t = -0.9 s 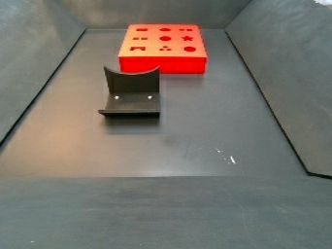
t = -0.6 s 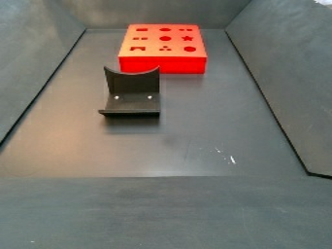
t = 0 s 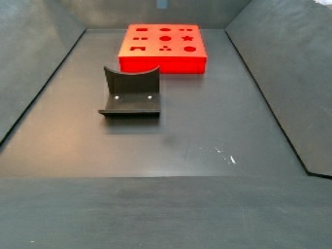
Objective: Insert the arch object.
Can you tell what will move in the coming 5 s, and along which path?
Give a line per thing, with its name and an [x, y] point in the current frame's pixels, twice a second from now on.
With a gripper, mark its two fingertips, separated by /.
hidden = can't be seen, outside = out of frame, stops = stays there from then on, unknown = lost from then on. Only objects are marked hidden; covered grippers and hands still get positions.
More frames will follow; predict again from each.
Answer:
blue arch peg: [162, 0] [147, 2] [134, 10] [128, 13] [131, 15] [133, 16] [132, 14] [127, 15] [129, 19] [132, 24] [135, 28]
robot gripper: outside outside [140, 6]/[128, 5] [132, 11]/[123, 9] [133, 14]/[128, 11] [134, 14]/[132, 11] [132, 12]/[133, 9] [125, 14]/[128, 11] [127, 18]/[130, 15] [130, 22]/[132, 19] [134, 26]/[136, 23]

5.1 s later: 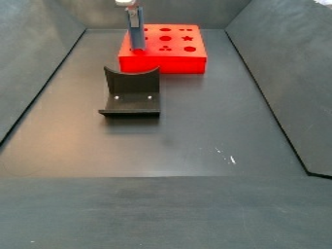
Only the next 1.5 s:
blue arch peg: [136, 29] [136, 29] [136, 35] [138, 43]
robot gripper: [135, 27]/[136, 23] [135, 27]/[136, 24] [135, 33]/[136, 30] [137, 41]/[139, 37]

